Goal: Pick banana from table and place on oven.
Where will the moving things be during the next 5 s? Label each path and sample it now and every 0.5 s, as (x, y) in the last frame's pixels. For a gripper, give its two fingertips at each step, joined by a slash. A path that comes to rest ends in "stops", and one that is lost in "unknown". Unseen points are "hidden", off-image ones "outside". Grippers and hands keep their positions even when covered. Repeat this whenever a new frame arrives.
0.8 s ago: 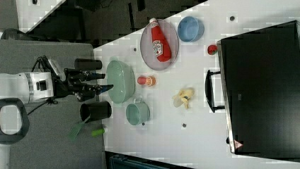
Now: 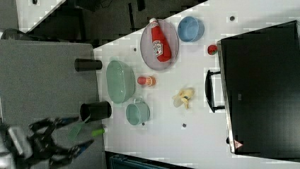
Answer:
yellow plush peeled banana: (184, 97) (184, 97) (184, 97) (183, 99) (177, 99) (165, 95) (152, 90) (120, 82) (149, 82) (194, 84) (238, 85)
black robot gripper: (79, 119)/(94, 141) (114, 107)/(128, 126) (150, 96)/(162, 111) (171, 96)/(183, 109) (175, 100)/(187, 111) (162, 97)/(174, 106) (149, 94)/(160, 100) (118, 87)/(131, 91) (145, 87)/(158, 93) (188, 89)/(201, 99) (230, 91)/(244, 104)

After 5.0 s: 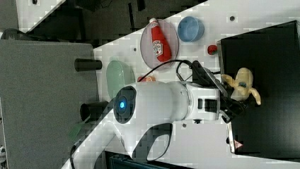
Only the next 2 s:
yellow plush peeled banana: (242, 85) (244, 82) (247, 79) stops
black robot gripper: (234, 91)/(247, 104) (179, 85)/(193, 98) (123, 78)/(138, 92) (87, 79)/(101, 94) (75, 90)/(88, 106)

